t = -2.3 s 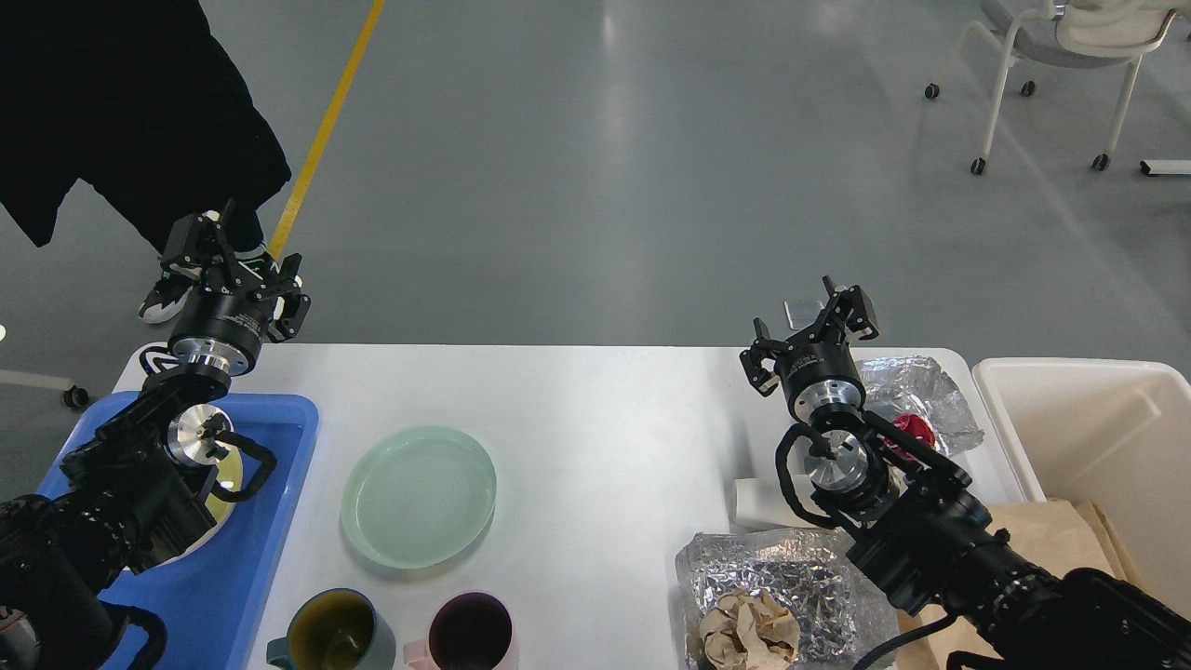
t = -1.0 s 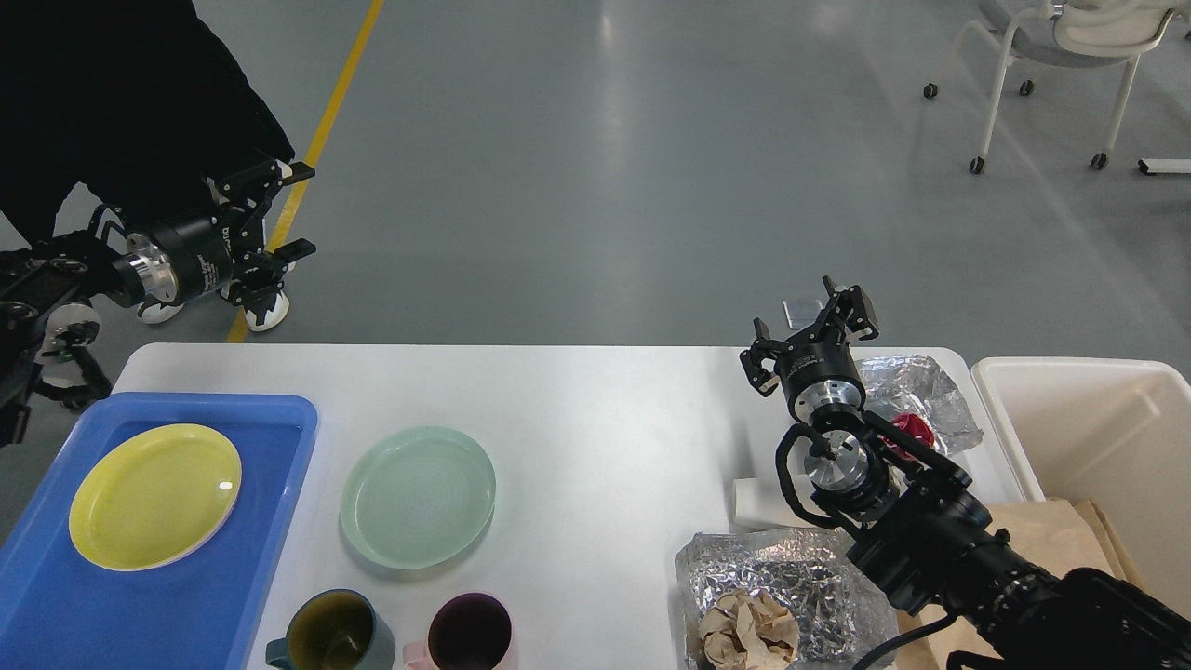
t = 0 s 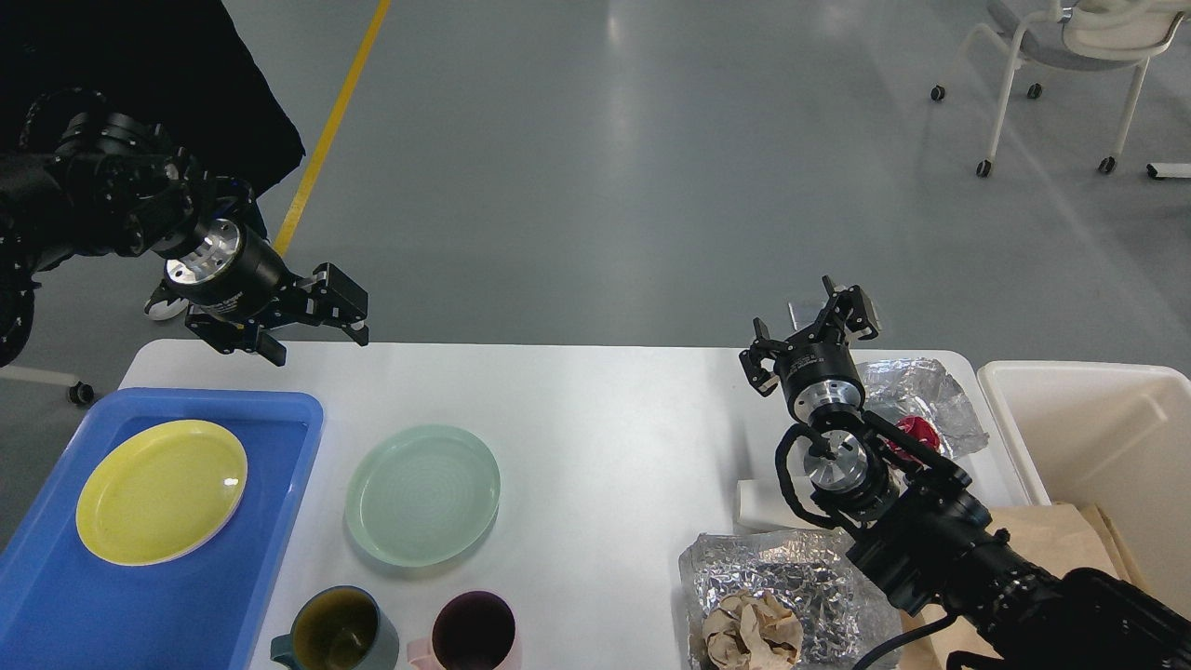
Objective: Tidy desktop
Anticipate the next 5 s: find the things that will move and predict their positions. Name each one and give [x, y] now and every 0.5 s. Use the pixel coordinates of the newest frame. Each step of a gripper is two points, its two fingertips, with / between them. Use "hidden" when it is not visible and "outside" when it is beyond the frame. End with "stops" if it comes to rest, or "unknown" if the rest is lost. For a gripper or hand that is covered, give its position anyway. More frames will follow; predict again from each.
teal mug with yellow interior: [337, 633] [337, 633] [337, 633] [337, 633] [337, 633] [337, 633] [335, 631] [326, 622] [288, 509] [161, 482] [59, 549]
robot's left gripper: [360, 336]/[284, 351] [395, 459]/[315, 446] [327, 544]/[238, 534] [328, 606]/[240, 596] [331, 633]/[247, 623] [334, 637]/[279, 631] [291, 634]/[271, 631] [283, 624]/[283, 624] [247, 508]/[247, 508] [101, 477]/[101, 477] outside

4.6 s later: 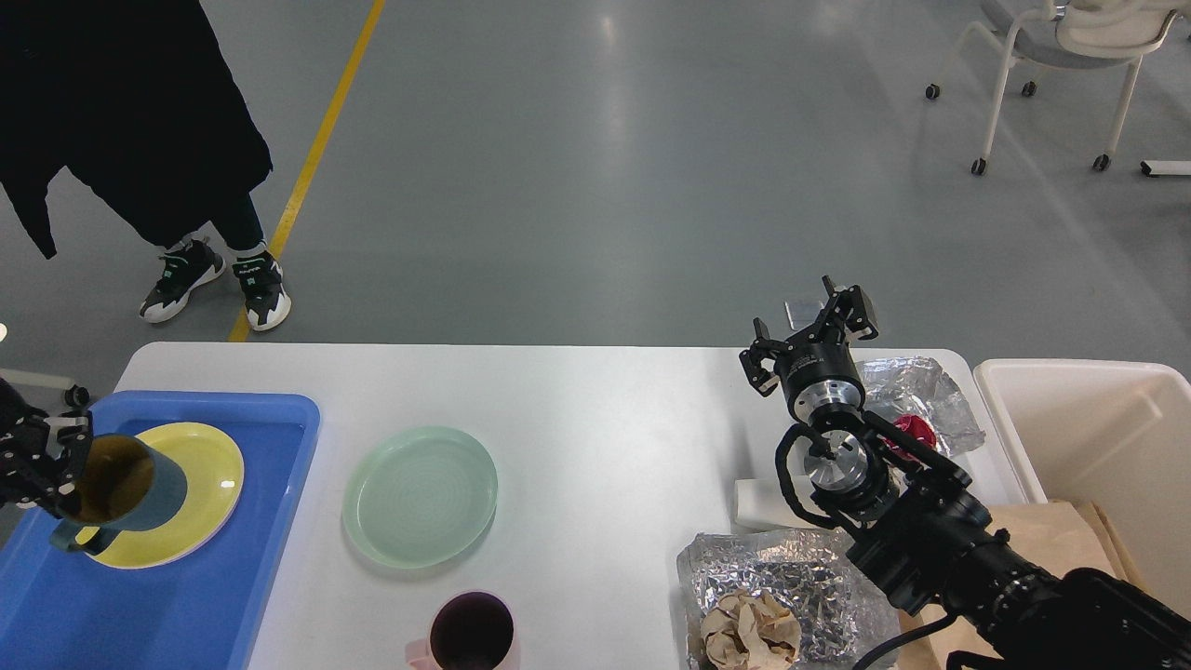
teal mug with yellow interior: [125, 486] [40, 568] [35, 599] [54, 614] [75, 627] stops
robot's left gripper: [65, 504]/[65, 504] outside outside outside [11, 664]/[11, 664] [22, 668]/outside [16, 668]/outside [19, 601]/outside [35, 434]/outside [288, 324]/[198, 319] [388, 346]/[306, 333]

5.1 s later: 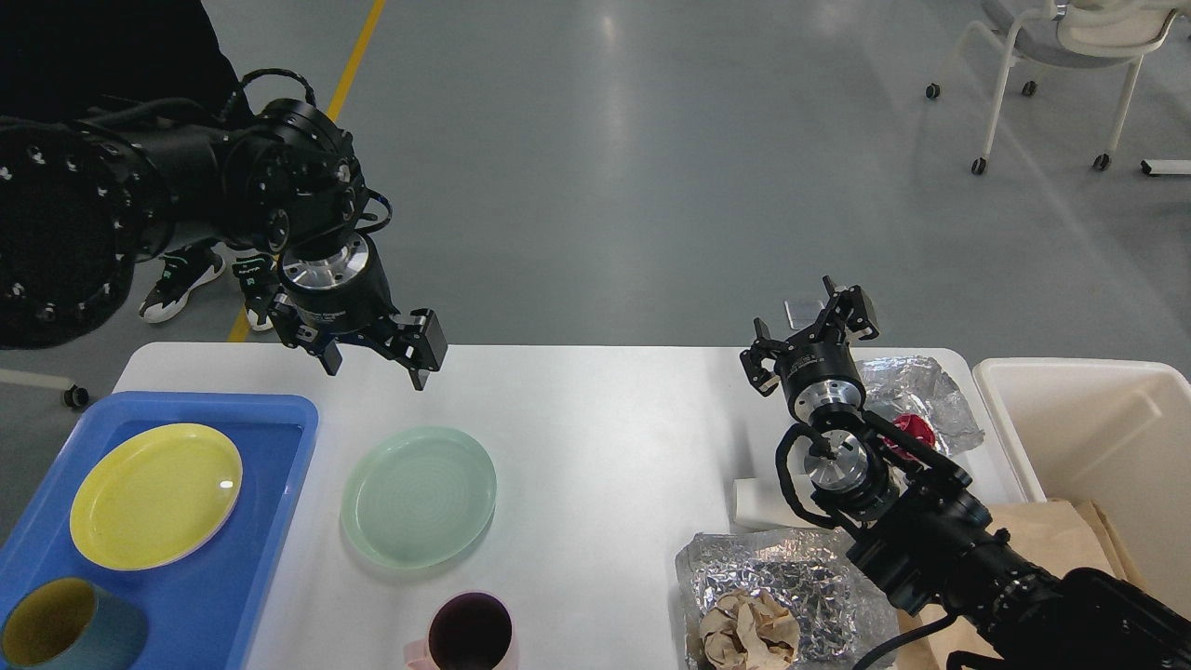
pink mug: [469, 636] [469, 636] [469, 636] [469, 636] [469, 636] [469, 636] [469, 636] [464, 631] [445, 519] [299, 407] [217, 488]
robot's left gripper: [412, 372]/[333, 356] [491, 490]/[417, 467] [476, 568]/[401, 544] [454, 606]/[380, 582] [447, 610]/[375, 588] [442, 622]/[385, 604] [432, 630]/[397, 619] [420, 627]/[420, 627] [424, 485]/[424, 485] [273, 409]/[273, 409] [162, 500]/[162, 500]

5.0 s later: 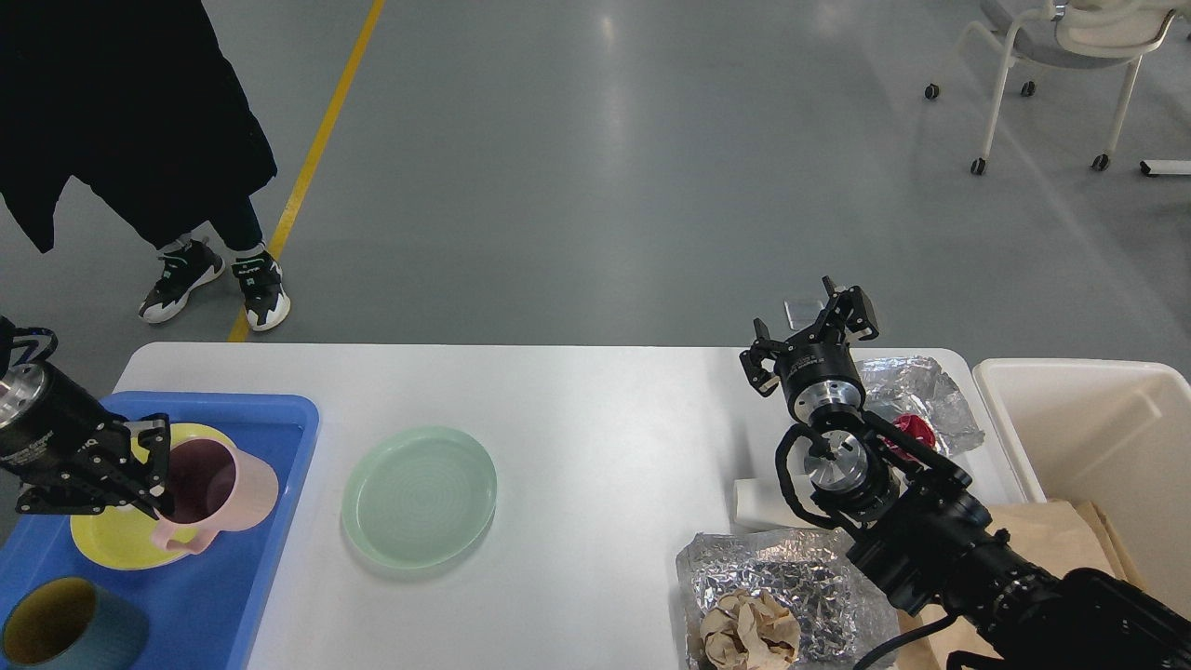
pink mug: [216, 490] [216, 571] [169, 600] [159, 620] [150, 622] [162, 623] stops
robot's left gripper: [161, 502]/[161, 502] [162, 597]/[162, 597] [114, 628]/[114, 628] [101, 658]/[101, 658] [92, 660]/[92, 660] [119, 656]/[100, 668] [140, 638]/outside [150, 541]/[69, 596] [173, 333]/[79, 361] [278, 234]/[179, 228] [339, 346]/[252, 344]

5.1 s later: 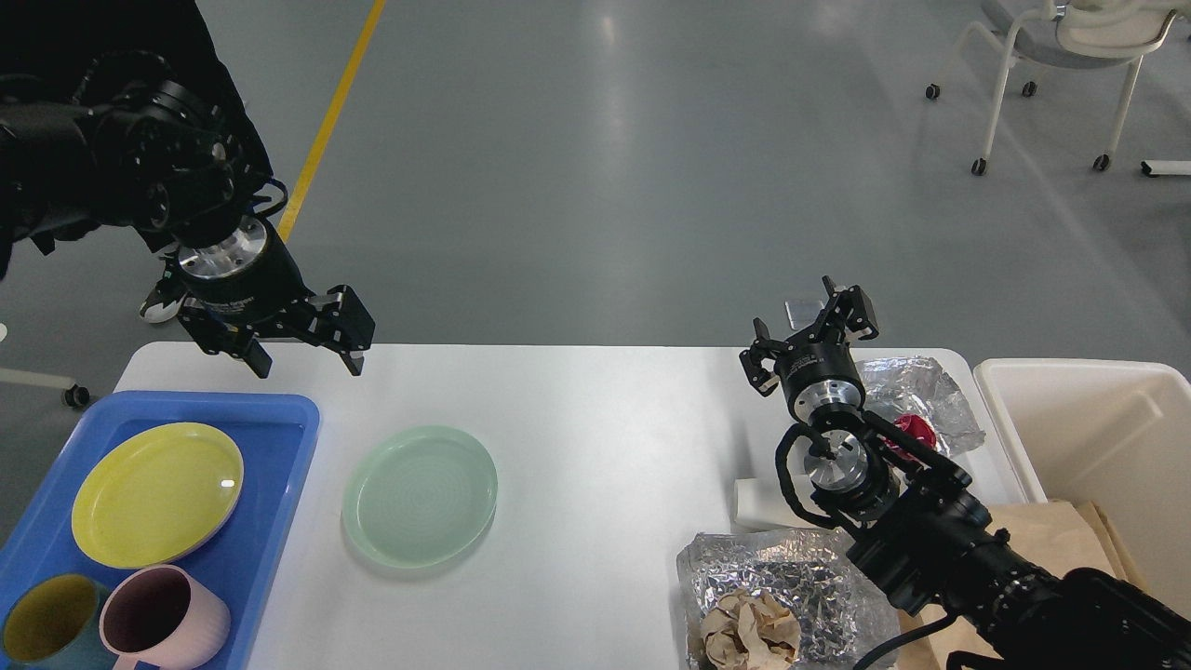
pale green plate: [421, 497] [421, 497] [421, 497] [421, 497] [421, 497] [421, 497] [419, 510] [416, 526] [354, 478] [278, 441] [203, 408]
robot's left gripper: [366, 376]/[284, 376] [407, 434]/[336, 436] [378, 484]/[306, 488] [374, 484]/[304, 491] [373, 498]/[318, 505] [361, 515]/[328, 519] [343, 534]/[342, 534] [330, 527]/[330, 527] [315, 400]/[315, 400] [239, 270]/[239, 270] [109, 436]/[109, 436]

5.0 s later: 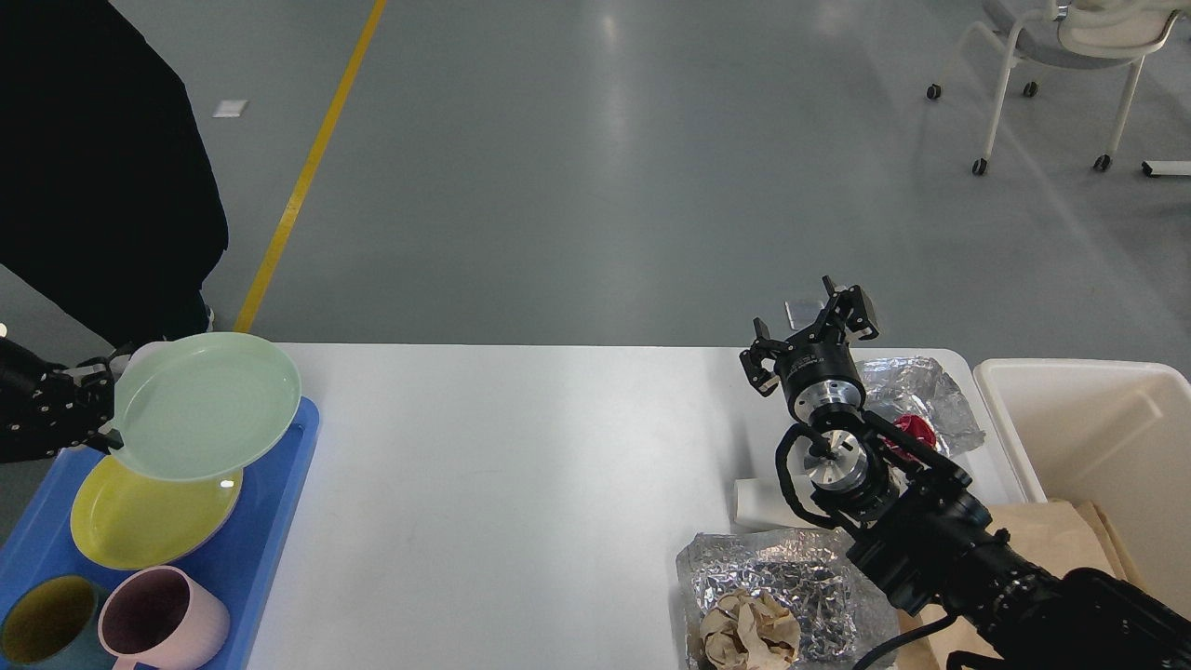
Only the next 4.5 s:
pale green plate: [205, 406] [155, 456] [116, 474] [120, 473] [127, 474] [140, 488] [142, 488] [145, 488] [151, 491] [156, 494]
robot's left gripper: [111, 433]/[111, 433] [57, 505]/[57, 505] [19, 524]/[19, 524] [33, 523]/[33, 523] [47, 525]/[38, 531] [50, 485]/[0, 516] [84, 463]/[22, 505] [65, 469]/outside [69, 417]/outside outside

